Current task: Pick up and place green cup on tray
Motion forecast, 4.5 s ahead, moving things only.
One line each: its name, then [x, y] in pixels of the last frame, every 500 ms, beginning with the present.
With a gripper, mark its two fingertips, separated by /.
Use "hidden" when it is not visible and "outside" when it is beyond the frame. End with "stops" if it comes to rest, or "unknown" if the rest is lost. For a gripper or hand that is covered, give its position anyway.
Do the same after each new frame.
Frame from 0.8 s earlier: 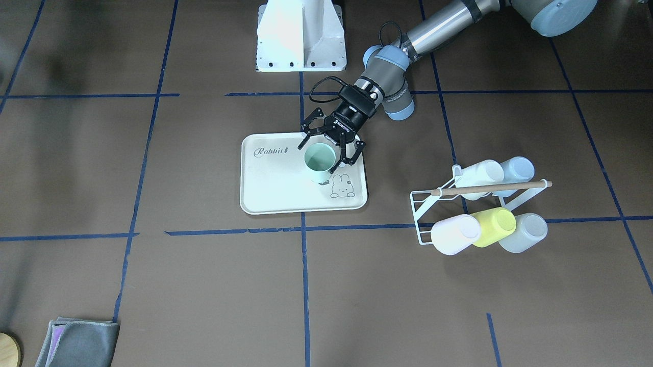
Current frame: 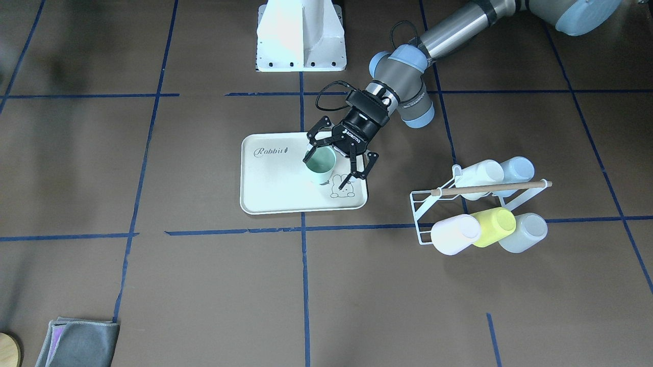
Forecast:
robot's left gripper: [337, 188]/[304, 164] [341, 180]/[305, 157] [364, 176]/[326, 158] [426, 171]/[385, 156] [522, 155]/[476, 147] [636, 138]/[588, 137] outside outside stops

